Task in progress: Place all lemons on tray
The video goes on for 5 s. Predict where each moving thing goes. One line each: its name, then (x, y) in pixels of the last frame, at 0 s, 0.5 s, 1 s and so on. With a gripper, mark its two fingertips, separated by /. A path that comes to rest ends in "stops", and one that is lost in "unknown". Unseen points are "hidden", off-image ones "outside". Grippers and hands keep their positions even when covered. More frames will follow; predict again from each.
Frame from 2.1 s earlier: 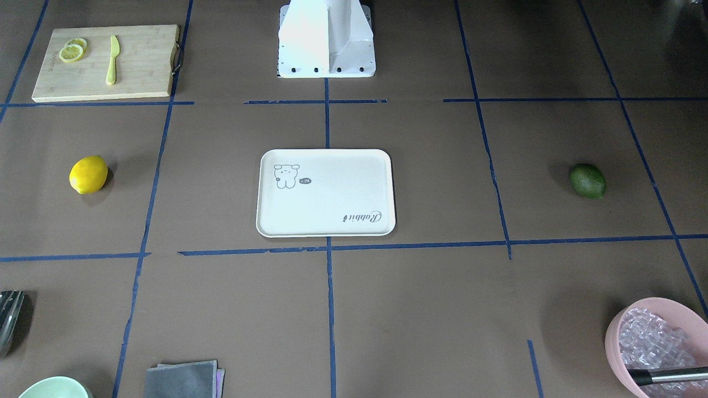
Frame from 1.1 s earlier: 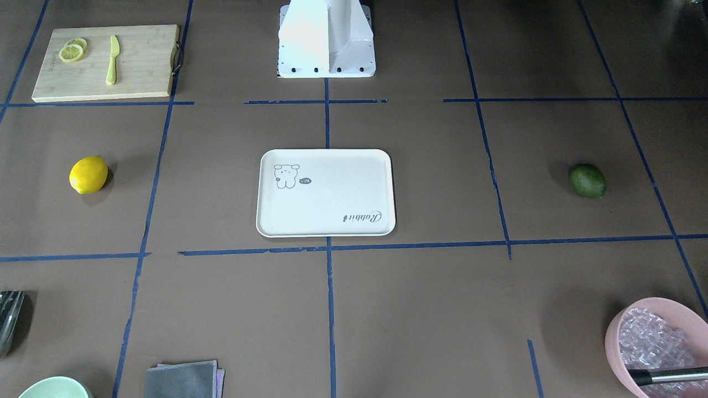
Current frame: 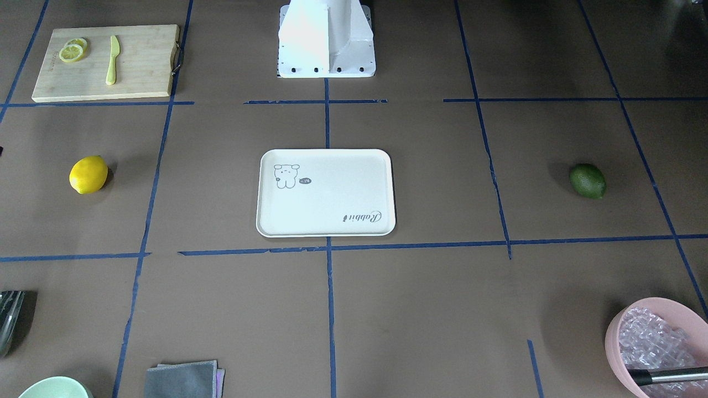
yellow lemon: (88, 175) (88, 175) (88, 175) (88, 175) (94, 174) (153, 173) (206, 174) (253, 181) (291, 186) stops
robot's right gripper: (37, 159)/outside (103, 167)/(65, 162) (108, 172)/(70, 167) (108, 178)/(70, 172) (111, 179)/(81, 175) (149, 174)/(123, 174) (245, 176)/(217, 176) (296, 186)/(269, 184) (307, 186)/(281, 184) (309, 185)/(283, 184) (316, 183)/(279, 181)

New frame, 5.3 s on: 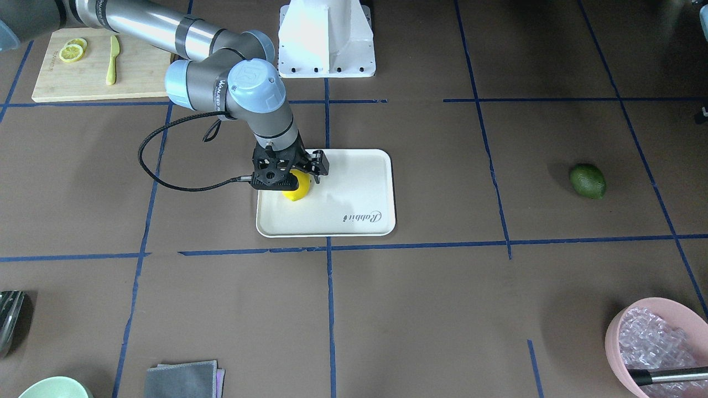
green lemon: (587, 180) (587, 180) (587, 180) (587, 180) (587, 180) (587, 180) (588, 181) (582, 182) (545, 184) (454, 180) (362, 177)
robot's left gripper: outside/(695, 121) (682, 140)/(645, 136) (645, 159)/(610, 158) (620, 170)/(585, 172) (614, 175)/(578, 179) (610, 180)/(574, 183) (608, 182)/(573, 185) (602, 184)/(574, 187) (562, 189)/(535, 187) (438, 177)/(411, 168) (373, 182)/(346, 173)
robot's right gripper: (314, 177)/(276, 176) (248, 159)/(209, 158) (122, 158)/(82, 160) (85, 157)/(45, 160) stops

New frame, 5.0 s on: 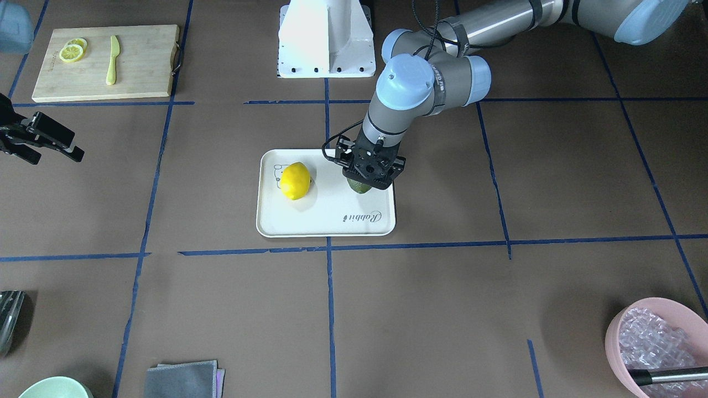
robot's left gripper: (373, 183)/(346, 173) (371, 189)/(345, 180) (366, 189)/(340, 181) (364, 188)/(338, 180) (369, 187)/(333, 176) (375, 180)/(336, 168) (443, 169)/(401, 159) (598, 165)/(550, 150) outside outside outside
robot's right gripper: (81, 157)/(40, 160) (81, 157)/(41, 159) (81, 157)/(41, 159) (81, 157)/(41, 159) (81, 157)/(41, 159) (80, 157)/(39, 159) (48, 161)/(6, 164) outside outside outside outside

